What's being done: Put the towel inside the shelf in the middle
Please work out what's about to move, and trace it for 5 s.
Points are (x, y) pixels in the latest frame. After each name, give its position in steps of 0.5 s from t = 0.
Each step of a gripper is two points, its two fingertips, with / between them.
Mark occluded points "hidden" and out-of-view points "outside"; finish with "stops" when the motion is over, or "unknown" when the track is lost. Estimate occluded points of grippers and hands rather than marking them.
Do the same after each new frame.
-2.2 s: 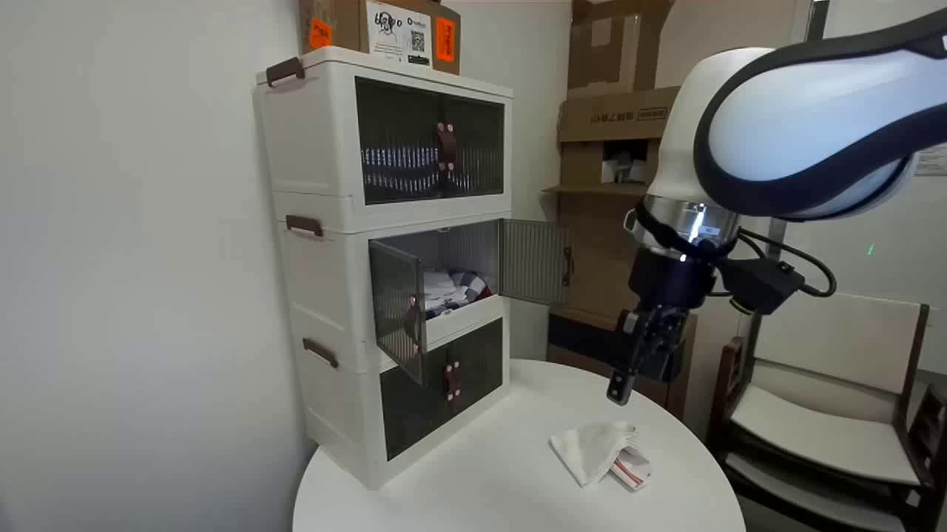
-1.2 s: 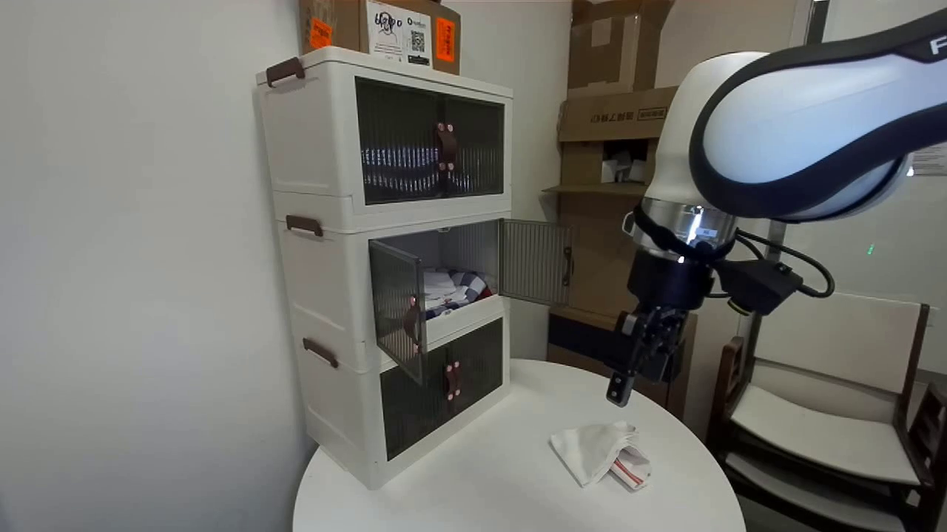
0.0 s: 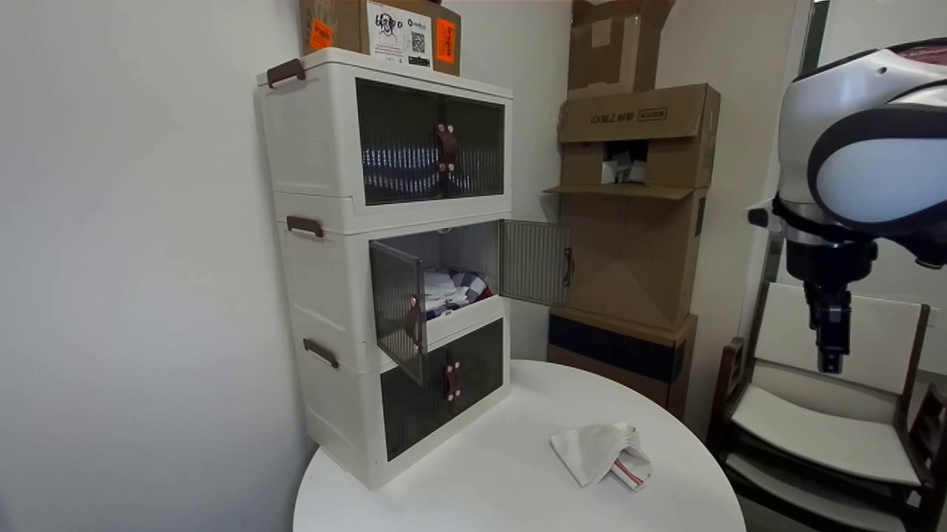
gripper: (821, 327)/(829, 367) (821, 327)/(829, 367) (765, 286)/(755, 323) (736, 319)/(704, 345) (726, 366)/(688, 382) (701, 399)/(667, 415) (679, 425)/(652, 445) (654, 418)/(644, 446) (623, 421)/(623, 453) (611, 427)/(613, 456) (617, 443)/(618, 453)

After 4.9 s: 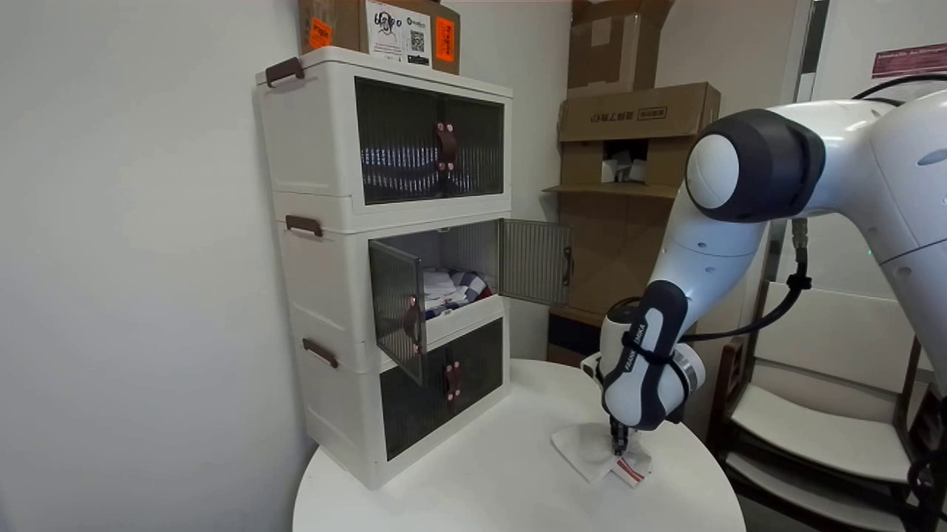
white towel with red stripes: (601, 454) (597, 454) (587, 437) (554, 381) (545, 329) (515, 318) (480, 313) (454, 309) (462, 312) stops
gripper: (616, 441)/(617, 453) (614, 446)/(615, 449) (590, 409)/(590, 412) (559, 349)/(557, 351) (553, 300)/(551, 302) (527, 306)/(524, 307) (452, 268)/(449, 268) (452, 262)/(448, 262) (465, 265)/(462, 265) (453, 288)/(450, 287) (454, 272)/(452, 270)

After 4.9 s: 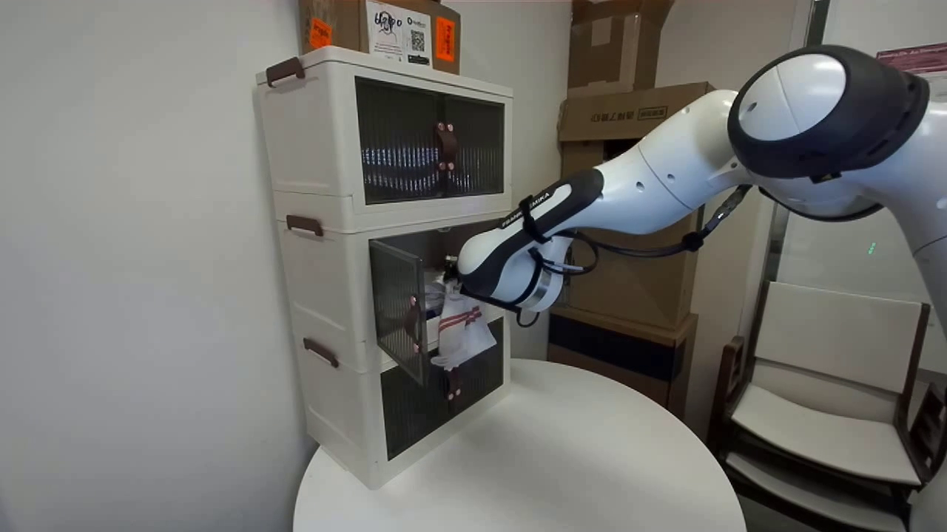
white towel with red stripes: (459, 321) (476, 292) (469, 282) (468, 286) (468, 291) stops
gripper: (448, 279)/(445, 278) (463, 253)/(460, 252) (451, 250)/(449, 248) (451, 253)/(448, 251) (451, 261)/(449, 260) (450, 267)/(448, 266) (455, 272)/(445, 268) (455, 272)/(445, 268) (465, 272)/(445, 266) (473, 266)/(445, 261) (475, 273)/(447, 270)

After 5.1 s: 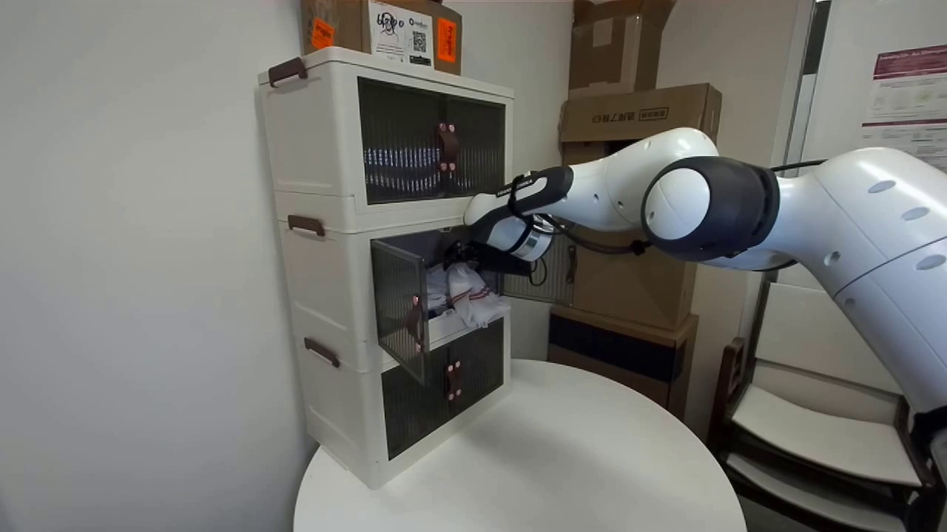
white towel with red stripes: (468, 296) (466, 296) (466, 294) (463, 294) (458, 294) (452, 293) (447, 293) (442, 289) (438, 286) stops
gripper: (474, 274)/(446, 270) (480, 282)/(452, 279) (495, 278)/(467, 278) (497, 303)/(468, 305) (475, 317)/(458, 318) (448, 302)/(447, 302) (426, 303)/(426, 303) (421, 300)/(414, 296) (430, 290)/(407, 278) (434, 292)/(406, 278) (454, 288)/(425, 279)

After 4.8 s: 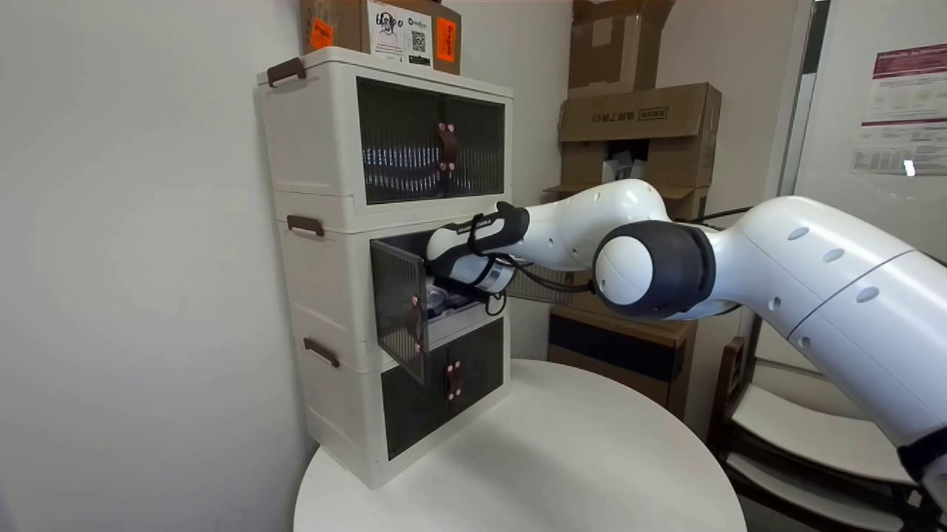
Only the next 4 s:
gripper: (445, 289)/(416, 279) (456, 288)/(426, 279) (448, 291)/(418, 283) (445, 297)/(415, 289) (447, 310)/(415, 305) (436, 276)/(403, 272) (479, 269)/(447, 262) (516, 299)/(485, 292) (549, 272)/(516, 274)

